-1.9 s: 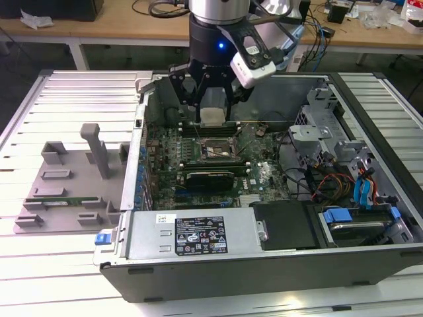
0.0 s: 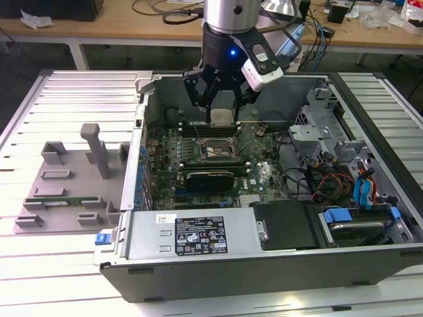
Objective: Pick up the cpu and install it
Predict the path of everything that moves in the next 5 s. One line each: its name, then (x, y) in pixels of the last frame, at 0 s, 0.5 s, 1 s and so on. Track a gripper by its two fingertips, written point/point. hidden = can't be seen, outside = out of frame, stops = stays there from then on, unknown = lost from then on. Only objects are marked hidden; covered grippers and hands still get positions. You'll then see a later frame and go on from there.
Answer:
gripper: (232, 119)/(209, 120) (236, 120)/(213, 122) (235, 124)/(213, 125) (236, 125)/(214, 126) (236, 125)/(214, 126) (236, 125)/(214, 126) stops

